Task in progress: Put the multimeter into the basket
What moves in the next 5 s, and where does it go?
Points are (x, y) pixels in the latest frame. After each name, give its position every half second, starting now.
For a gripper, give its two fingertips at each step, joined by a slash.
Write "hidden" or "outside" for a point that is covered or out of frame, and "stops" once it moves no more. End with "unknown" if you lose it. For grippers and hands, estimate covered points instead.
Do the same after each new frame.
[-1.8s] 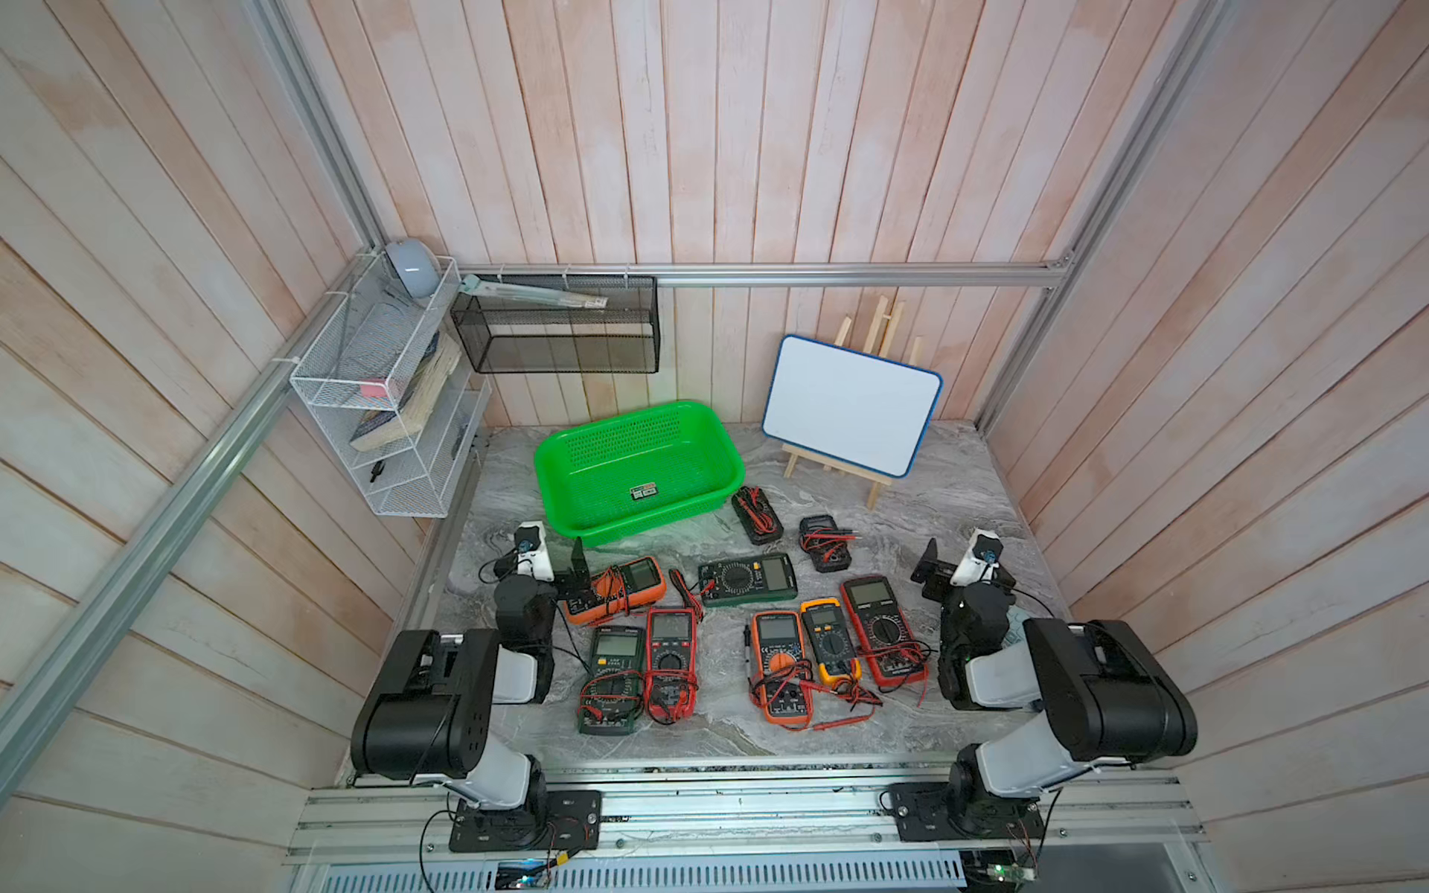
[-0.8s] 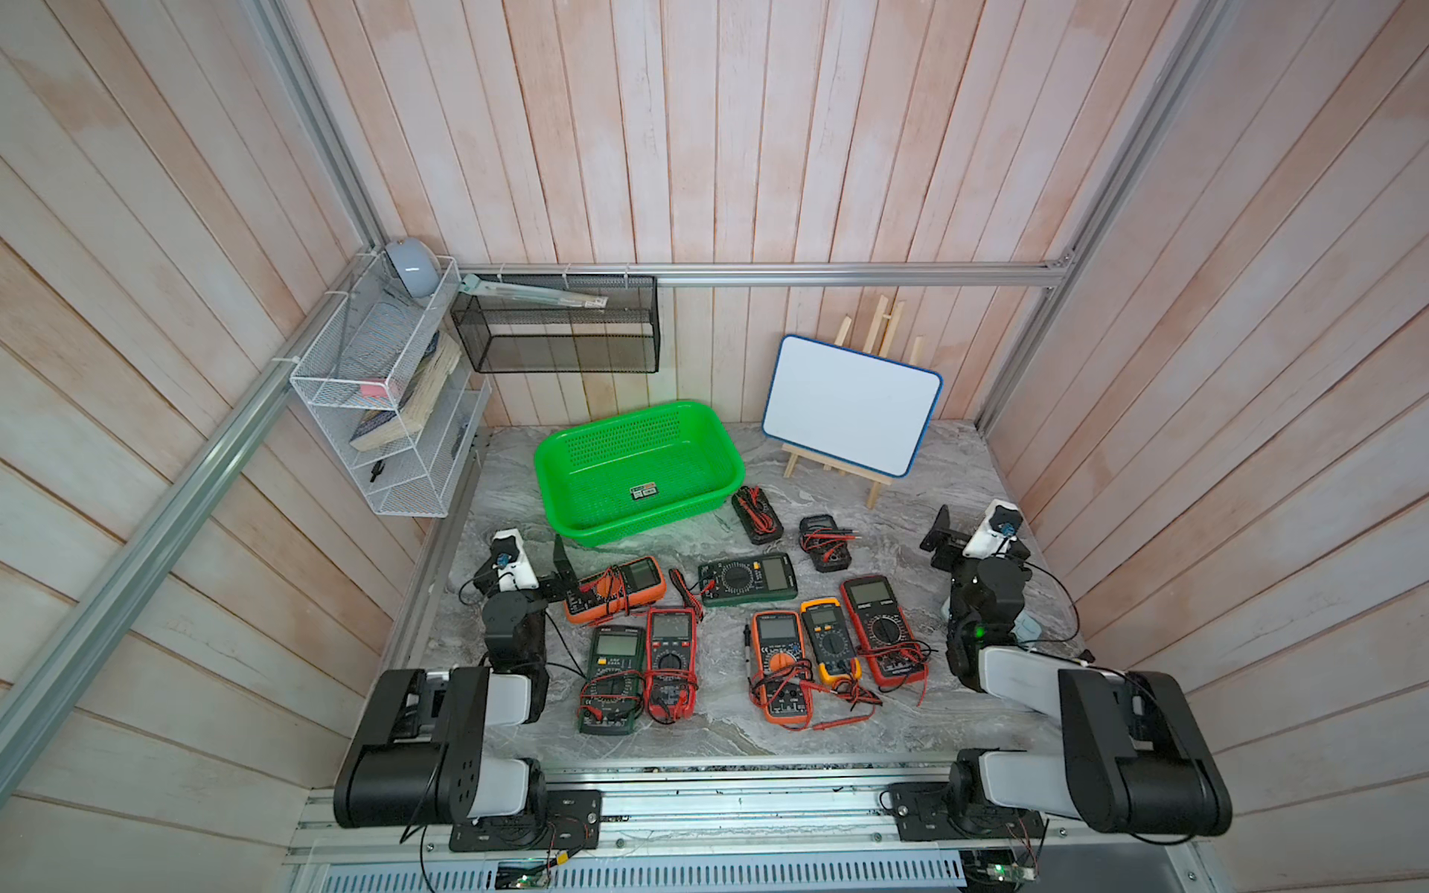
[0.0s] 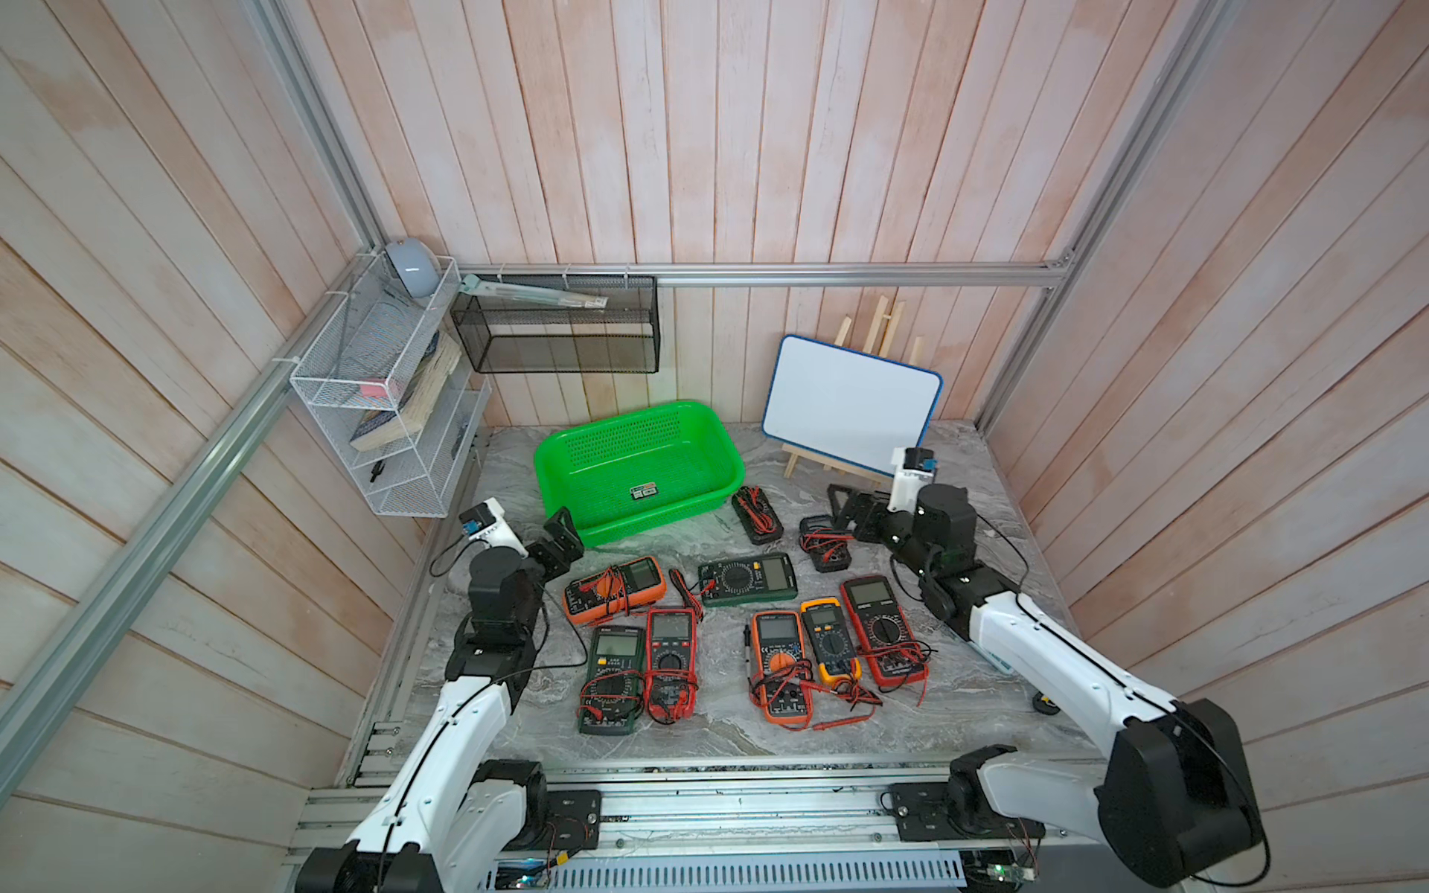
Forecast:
robot's left gripper: (519, 535)/(567, 511) (550, 532)/(599, 509) (535, 536)/(583, 510) (540, 534)/(588, 510) (546, 533)/(593, 509) stops
robot's right gripper: (830, 488)/(873, 496) (687, 563)/(732, 553) (654, 625)/(705, 610) (647, 643)/(700, 630) (643, 655)/(697, 641) (642, 657)/(695, 643) (641, 660)/(693, 644) (641, 662)/(692, 645) (646, 669)/(691, 649) (651, 676)/(700, 652) (649, 680)/(692, 659)

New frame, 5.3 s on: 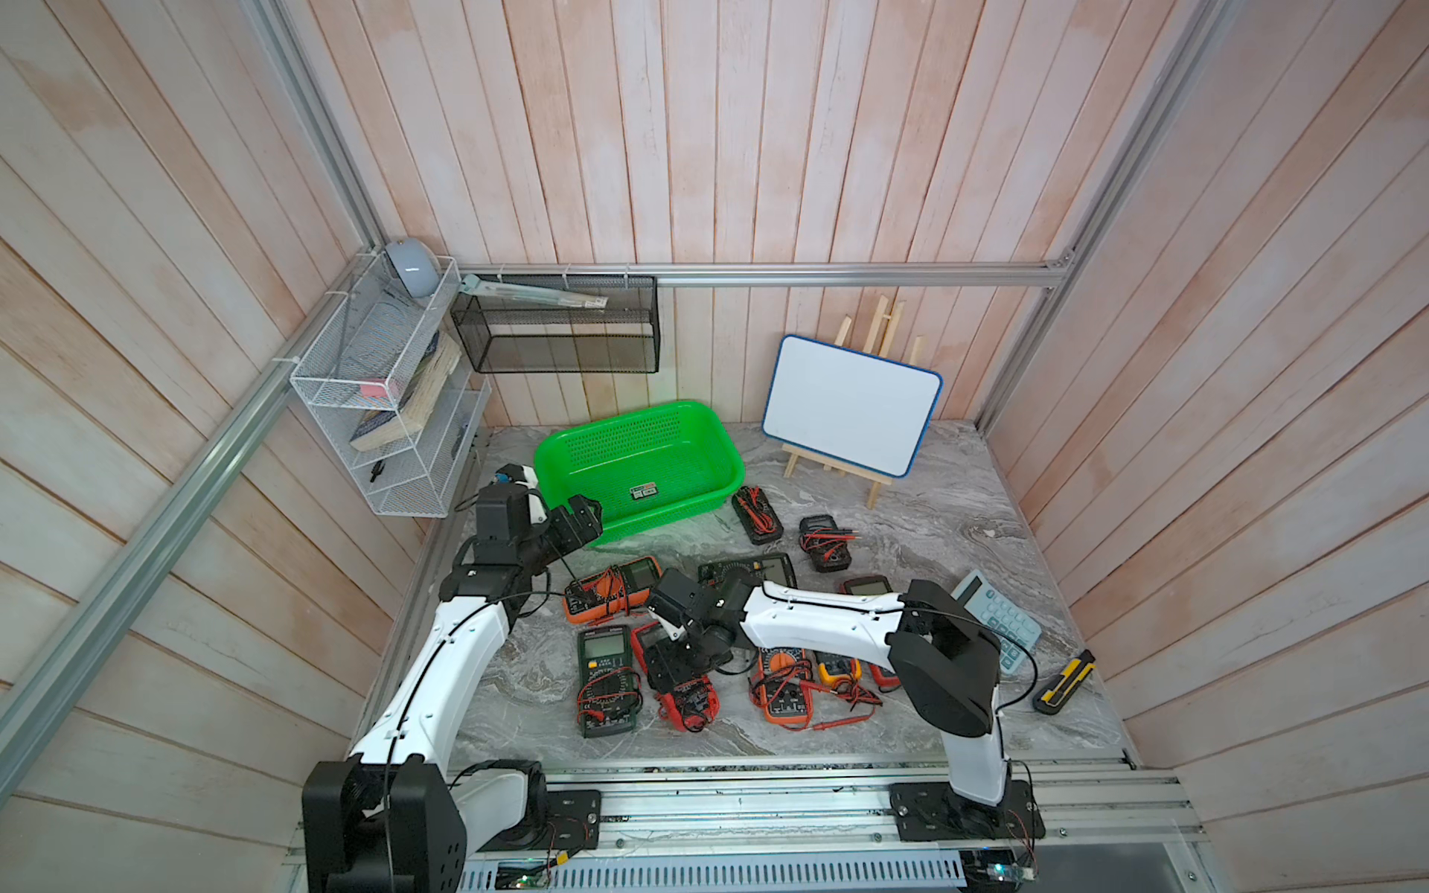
red multimeter: (676, 674) (692, 670) (714, 580) (726, 425) (716, 409) (708, 436) (702, 458) (717, 469) stops
green plastic basket: (639, 471) (639, 471) (639, 471) (639, 471) (639, 471) (639, 472) (645, 475) (665, 480) (675, 482) stops
robot's left gripper: (554, 530)/(599, 506) (557, 529)/(602, 506) (551, 504)/(597, 480) (550, 500)/(597, 476) (549, 500)/(596, 476) (554, 502)/(600, 479) (558, 503)/(604, 479) (563, 508)/(608, 484) (573, 513)/(616, 490) stops
robot's right gripper: (652, 683)/(693, 663) (668, 676)/(710, 655) (693, 581)/(735, 573) (711, 410)/(749, 415) (702, 411)/(737, 412) (683, 443)/(717, 436) (681, 464)/(715, 454) (698, 477)/(734, 468) (706, 475)/(744, 467) (707, 472)/(751, 463) (699, 446)/(746, 437)

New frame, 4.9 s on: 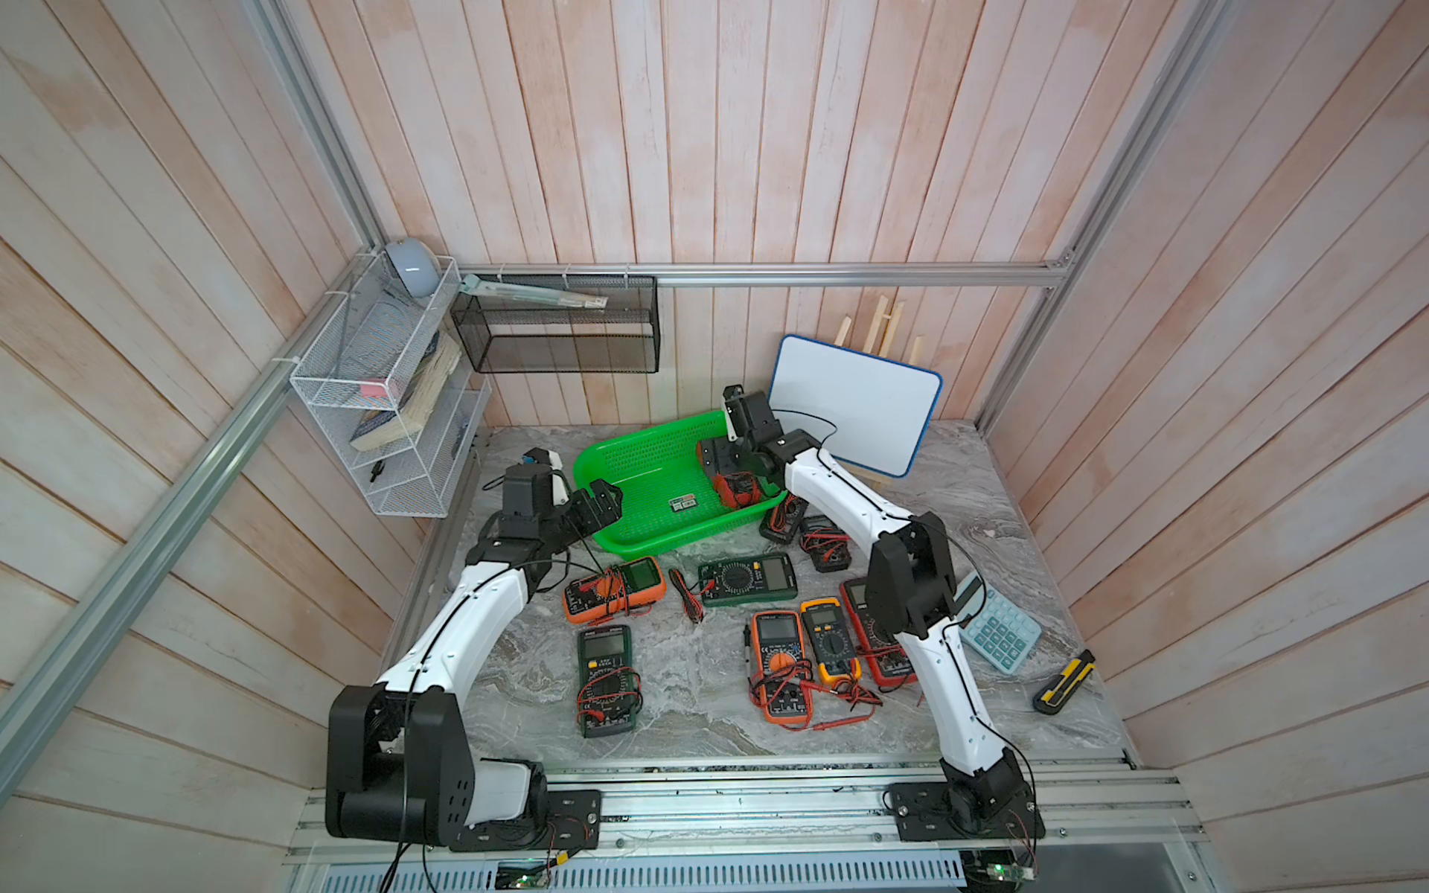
orange multimeter with red leads: (779, 668) (779, 668) (779, 668) (779, 668) (779, 668) (779, 668) (779, 668) (779, 668) (779, 667) (773, 659) (750, 593)
robot's left gripper: (577, 515)/(620, 493) (602, 524)/(649, 508) (628, 567)/(675, 552) (628, 571)/(674, 555) (628, 571)/(674, 555) (629, 569)/(674, 553) (629, 567)/(675, 552) (629, 570)/(674, 555) (629, 570)/(674, 555) (624, 563)/(670, 547) (590, 539)/(636, 516)
robot's right gripper: (703, 454)/(748, 445) (718, 509)/(767, 500) (729, 613)/(780, 602) (744, 638)/(796, 630) (750, 643)/(803, 636) (756, 648)/(811, 643) (750, 644)/(805, 639) (752, 647)/(806, 643) (753, 653)/(801, 648) (745, 644)/(793, 637) (722, 584)/(767, 581)

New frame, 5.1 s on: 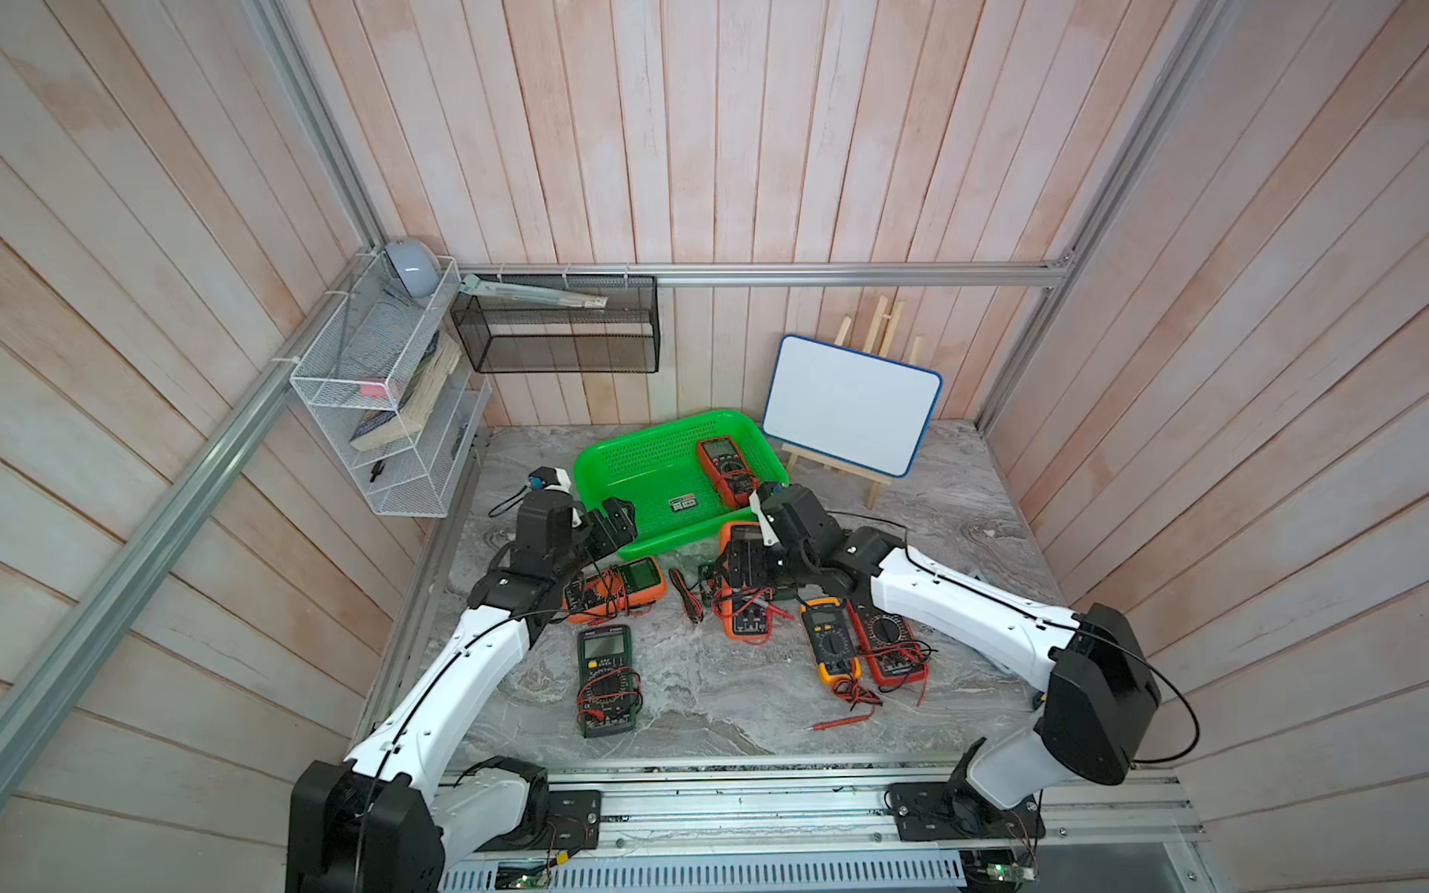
orange multimeter with red leads: (746, 580) (735, 491) (712, 453) (701, 435) (695, 457) (690, 478) (694, 484) stops
robot's left gripper: (586, 531)/(632, 507) (572, 526)/(618, 502) (571, 522)/(618, 499) (571, 522)/(618, 498) (574, 522)/(620, 499) (578, 522)/(623, 498) (583, 521)/(627, 497) (585, 522)/(628, 498) (585, 522)/(629, 499) (608, 530)/(655, 514) (650, 550)/(698, 539)
robot's right gripper: (718, 563)/(763, 562) (710, 473)/(752, 479) (691, 435)/(732, 440) (678, 420)/(718, 421) (673, 450)/(711, 442) (668, 476)/(706, 462) (677, 477)/(720, 461) (665, 464)/(710, 448) (643, 504)/(686, 489) (726, 516)/(772, 509) (835, 569)/(885, 580)

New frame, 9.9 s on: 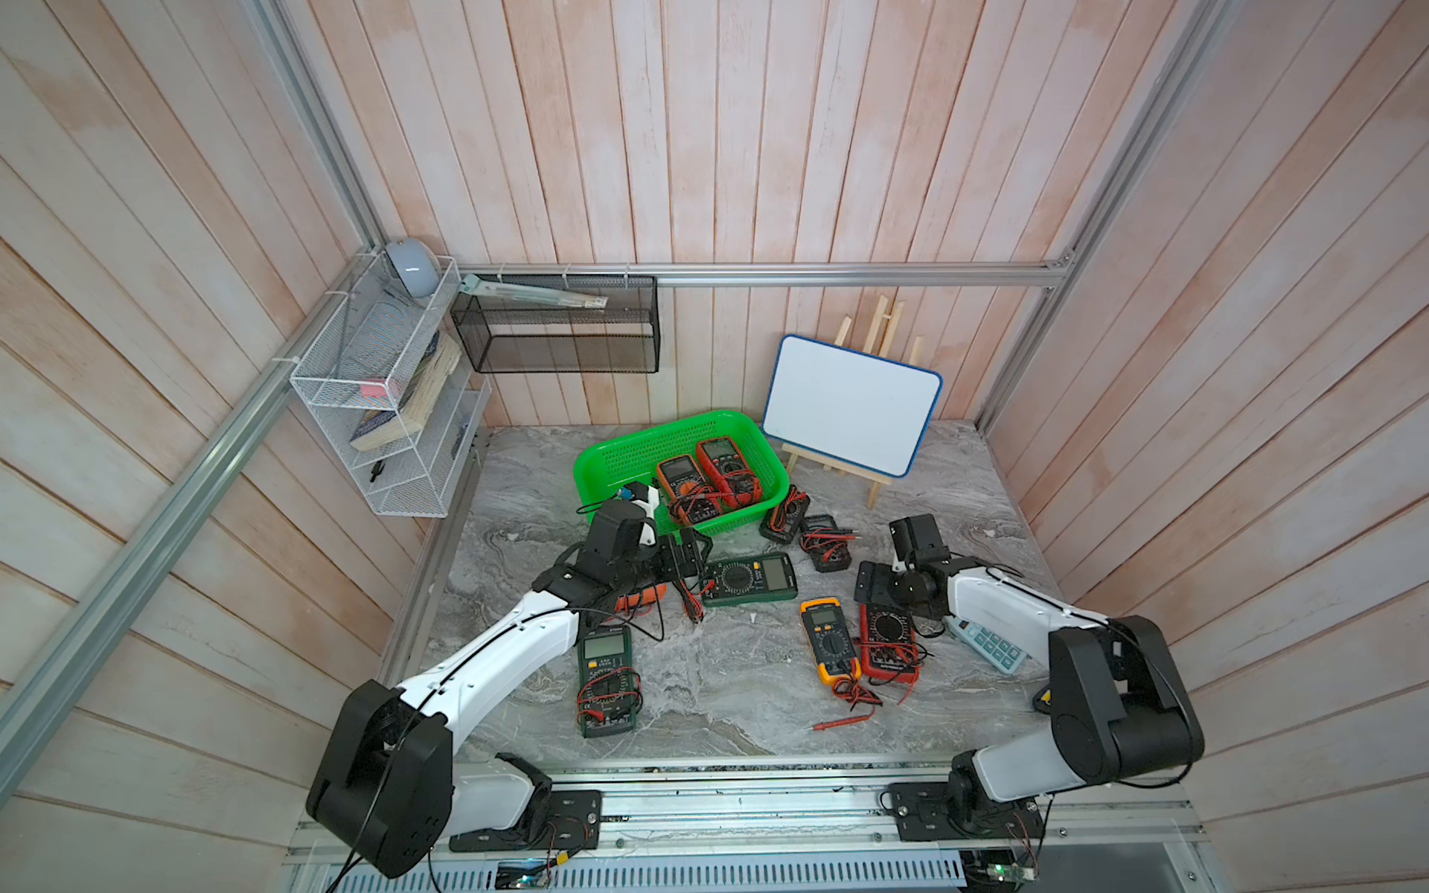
large red multimeter: (886, 625) (886, 625) (879, 611) (875, 589) (876, 548) (824, 499) (737, 452) (679, 448) (653, 484) (646, 494) (648, 500)
robot's left gripper: (665, 553)/(711, 543) (665, 553)/(711, 543) (641, 540)/(685, 523) (617, 526)/(659, 505) (618, 520)/(660, 499) (588, 511)/(628, 486) (568, 512)/(608, 485) stops
robot's right gripper: (860, 588)/(912, 601) (857, 589)/(907, 602) (860, 573)/(909, 588) (860, 545)/(909, 560) (868, 519)/(919, 535) (816, 456)/(864, 468) (721, 403)/(762, 414) (650, 409)/(688, 413) (623, 467)/(662, 457) (611, 478)/(651, 465) (613, 495)/(652, 481)

